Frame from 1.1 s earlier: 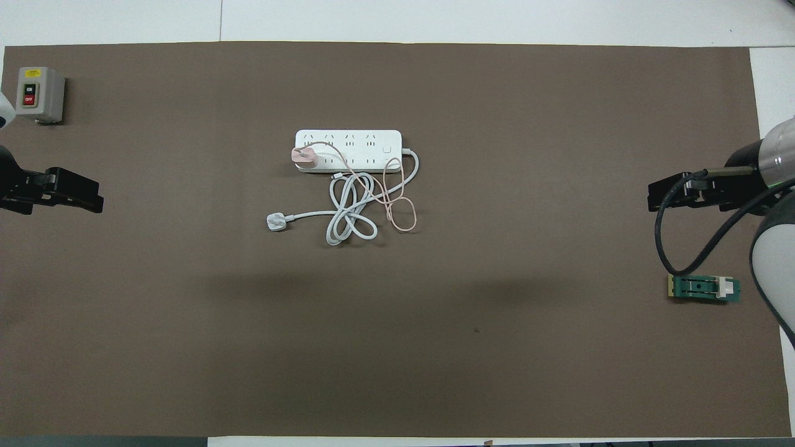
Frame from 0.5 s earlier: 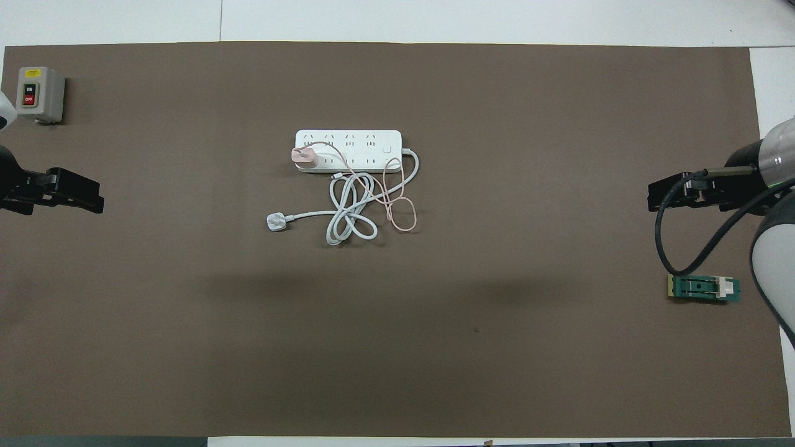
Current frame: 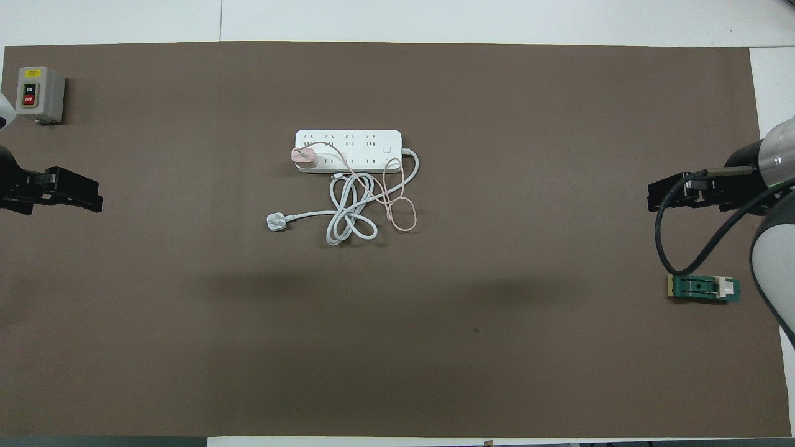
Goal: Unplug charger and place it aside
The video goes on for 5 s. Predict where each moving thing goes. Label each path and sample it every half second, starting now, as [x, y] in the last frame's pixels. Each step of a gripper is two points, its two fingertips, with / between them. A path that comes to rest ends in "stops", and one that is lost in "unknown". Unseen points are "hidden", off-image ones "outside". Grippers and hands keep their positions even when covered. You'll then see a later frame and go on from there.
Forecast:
pink charger with cable: [303, 155] [303, 155] [303, 155] [303, 155] [303, 155] [303, 155] [303, 155] [303, 155] [302, 155] [294, 152] [286, 150]
robot's left gripper: [93, 205]/[27, 210] [108, 188]/[48, 218] [169, 161]/[137, 207] [220, 148]/[219, 196] [265, 147]/[268, 191] [268, 135]/[273, 179] [290, 140]/[294, 183] [300, 132]/[303, 176] [307, 140]/[310, 173] [307, 152]/[307, 165] [306, 152]/[307, 165]
robot's right gripper: [719, 203]/[652, 204] [649, 218]/[591, 203] [501, 217]/[465, 178] [409, 187]/[395, 140] [379, 176]/[374, 134] stops

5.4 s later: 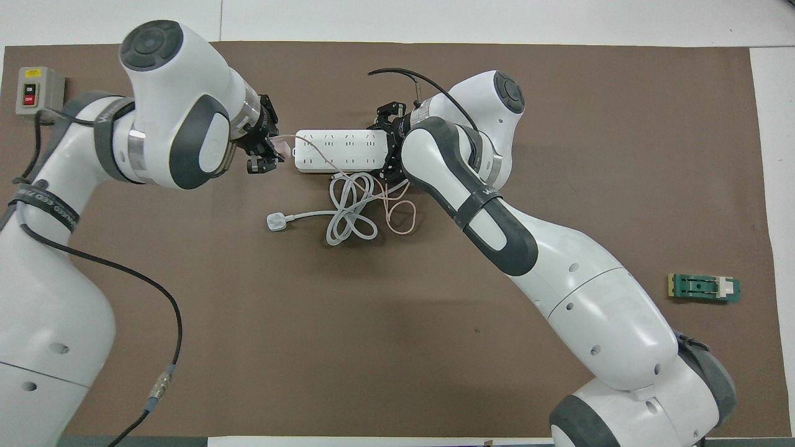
pink charger with cable: [280, 148] [181, 155] [96, 168] [74, 194] [123, 195] stops
robot's left gripper: [282, 145]/[282, 158] [198, 144]/[195, 159] [89, 172]/[79, 186] [82, 190]/[69, 204] [92, 173]/[50, 208] [72, 167]/[17, 190] [74, 199]/[10, 206] [96, 218]/[31, 219] [102, 216]/[37, 218] [111, 211]/[45, 214] [106, 201]/[40, 203]
robot's right gripper: [374, 171]/[370, 133] [374, 172]/[370, 132] [378, 159]/[373, 115] [446, 155]/[434, 107] [554, 171]/[515, 127] [677, 179]/[615, 168] [748, 183]/[679, 195] [770, 218]/[698, 227] [764, 222]/[692, 226] [759, 222]/[688, 226] [755, 221]/[685, 226]

